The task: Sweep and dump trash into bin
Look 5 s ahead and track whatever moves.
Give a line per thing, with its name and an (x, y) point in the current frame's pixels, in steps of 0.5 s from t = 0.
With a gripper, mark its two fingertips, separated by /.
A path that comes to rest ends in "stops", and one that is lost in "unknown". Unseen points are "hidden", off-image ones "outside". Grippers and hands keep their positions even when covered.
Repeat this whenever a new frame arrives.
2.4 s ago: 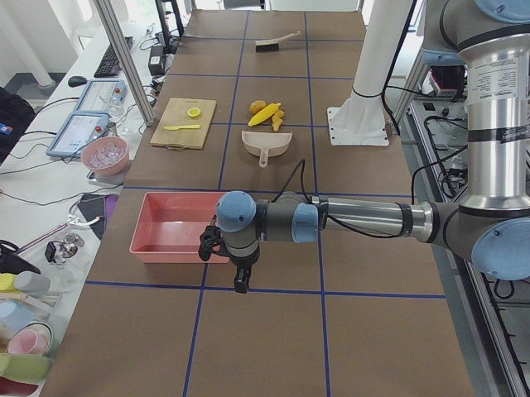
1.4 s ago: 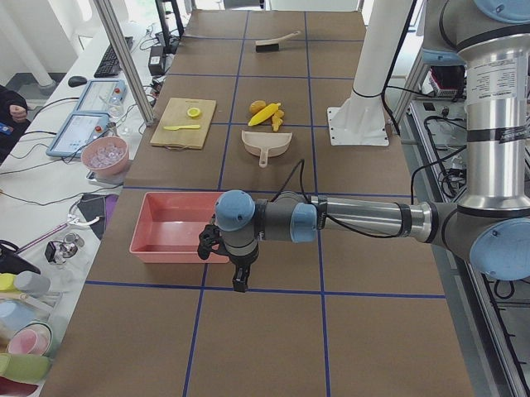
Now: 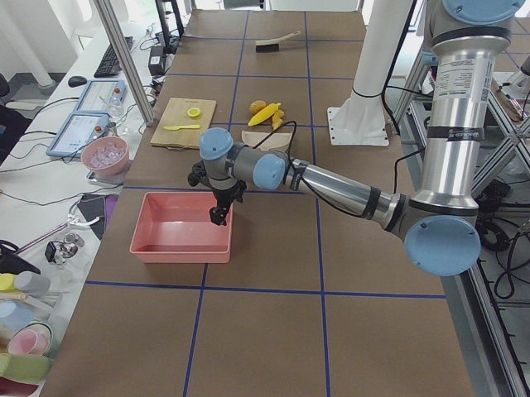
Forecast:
beige hand brush with black bristles: (274, 42) (274, 42) (274, 42) (274, 42) (274, 42) (274, 42) (274, 42) (273, 43) (271, 47) (269, 51) (272, 65)
robot's left gripper: (223, 207)/(239, 189) (225, 161)/(244, 149) (227, 141)/(247, 131) (238, 126)/(259, 119) (240, 121)/(262, 118) (242, 120)/(264, 119) (243, 130)/(264, 129) (247, 138)/(268, 137) (252, 148)/(272, 147) (255, 151)/(275, 149) (257, 154)/(277, 152)
robot's right gripper: (262, 9)/(261, 3) (267, 17)/(267, 10) (283, 25)/(282, 18) (292, 30)/(291, 23) (293, 35)/(291, 29) (294, 38)/(292, 32) (295, 40)/(292, 34) (294, 40)/(293, 38) (293, 39)/(291, 37) (291, 48)/(290, 46) (291, 70)/(290, 68)

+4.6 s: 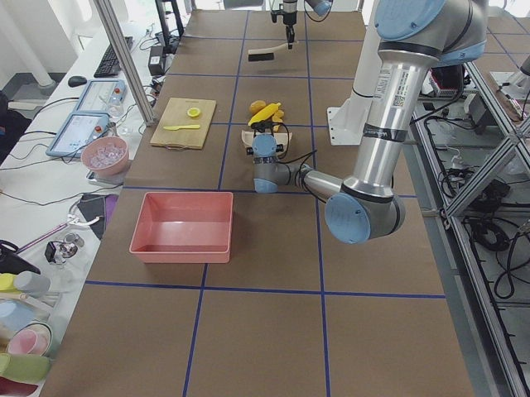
beige hand brush with black bristles: (268, 52) (272, 67) (276, 82) (279, 95) (278, 101) (277, 108) (271, 98) (265, 89) (259, 86) (253, 89) (250, 96)
yellow corn cob: (264, 114) (264, 114) (264, 114) (264, 115) (261, 120) (258, 124) stops
brown potato: (258, 107) (258, 107) (258, 107) (257, 107) (254, 110) (251, 112) (246, 110) (241, 109) (238, 108) (238, 108) (240, 112)
robot's right gripper: (291, 51)/(291, 49) (291, 73)/(290, 71) (298, 83)/(297, 80) (306, 92)/(305, 89) (305, 99)/(304, 96) (305, 104)/(304, 101) (301, 104)/(300, 101) (290, 86)/(289, 83) (287, 78)/(286, 75) (277, 80)/(275, 77) (272, 90)/(271, 87)

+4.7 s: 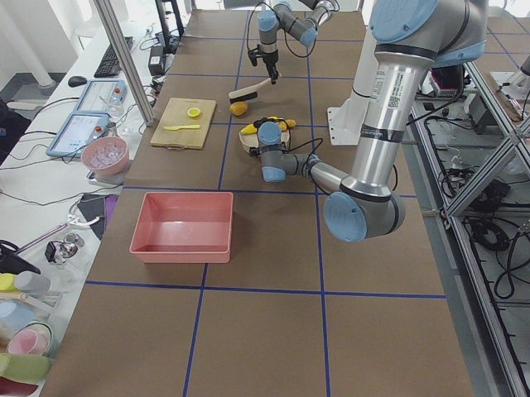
beige hand brush with black bristles: (250, 91) (251, 101) (252, 109) (253, 111) (255, 114) (260, 115) (272, 110) (284, 105) (293, 102) (295, 106) (291, 109)
brown potato: (238, 108) (242, 115) (245, 122) (247, 126) (249, 131) stops
robot's right gripper: (275, 84)/(273, 81) (273, 95)/(271, 92) (281, 102)/(279, 99) (286, 107)/(284, 104) (287, 110)/(285, 107) (278, 98)/(276, 95) (291, 85)/(290, 82) (310, 91)/(310, 88) (324, 96)/(323, 93) (325, 98)/(325, 95) (319, 101)/(318, 98)

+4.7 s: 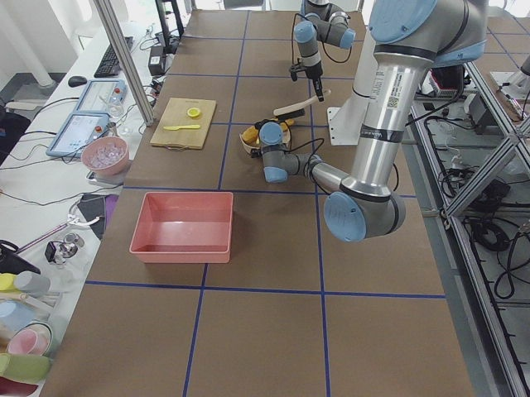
beige hand brush with black bristles: (296, 108) (288, 110) (280, 112) (280, 109) (290, 103) (299, 96) (300, 101) (298, 110) (294, 115) (290, 116) (294, 107)
robot's right gripper: (323, 100)/(323, 97) (315, 102)/(315, 99) (309, 105)/(308, 102) (301, 98)/(301, 95) (311, 81)/(310, 78) (326, 86)/(325, 83) (329, 91)/(329, 88) (326, 103)/(326, 100) (318, 109)/(318, 106) (311, 111)/(311, 107) (311, 97)/(312, 94)

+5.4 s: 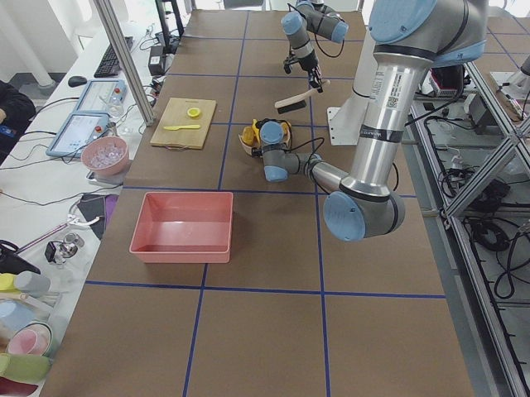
beige hand brush with black bristles: (297, 99) (298, 100) (298, 101) (299, 102) (298, 104) (297, 106) (295, 107) (289, 102) (283, 98) (278, 100) (274, 104)
robot's right gripper: (329, 93)/(329, 89) (334, 101)/(334, 98) (325, 106)/(325, 102) (325, 91)/(325, 88) (325, 88)/(325, 84) (324, 92)/(324, 88) (317, 102)/(317, 98) (306, 104)/(307, 100) (305, 91)/(306, 88) (303, 99)/(304, 95) (303, 106)/(304, 102)

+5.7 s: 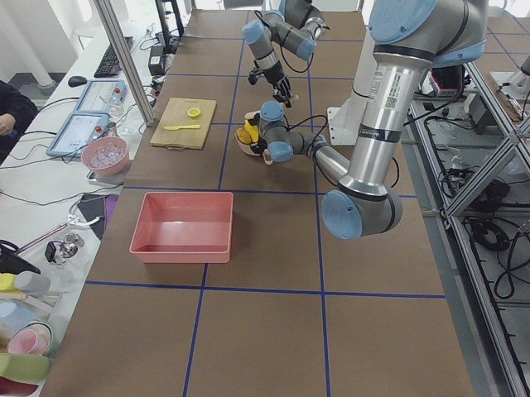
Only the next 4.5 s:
beige hand brush with black bristles: (267, 110) (260, 90) (253, 71) (254, 56) (258, 42) (262, 31) (265, 28) (267, 32) (268, 37) (269, 41)
beige dustpan: (258, 142) (259, 138) (259, 133) (245, 128) (227, 122) (211, 118) (196, 118) (192, 129) (189, 142) (186, 153)
yellow corn cob: (251, 131) (252, 126) (253, 121) (244, 115) (232, 109) (218, 104) (200, 103) (192, 122) (185, 144) (179, 163)
brown potato: (243, 136) (244, 132) (245, 127) (236, 122) (225, 117) (212, 115) (198, 116) (196, 133) (195, 152) (195, 169)
tan ginger root: hidden hidden hidden hidden hidden (226, 103) (208, 100) (196, 114) (184, 130) (174, 145)
robot's left gripper: (261, 155)/(269, 154) (262, 152)/(269, 151) (263, 146)/(270, 146) (257, 137)/(264, 137) (231, 135)/(239, 135) (225, 134)/(232, 134) (215, 134)/(221, 131) (210, 140)/(214, 136) (215, 151)/(217, 144) (220, 162)/(218, 154)
robot's right gripper: (288, 101)/(290, 98) (281, 77)/(283, 74) (277, 65)/(277, 62) (275, 48)/(275, 45) (276, 34)/(276, 31) (286, 28)/(285, 26) (288, 26)/(288, 24) (287, 31)/(287, 29) (290, 38)/(290, 36) (291, 39)/(291, 37)

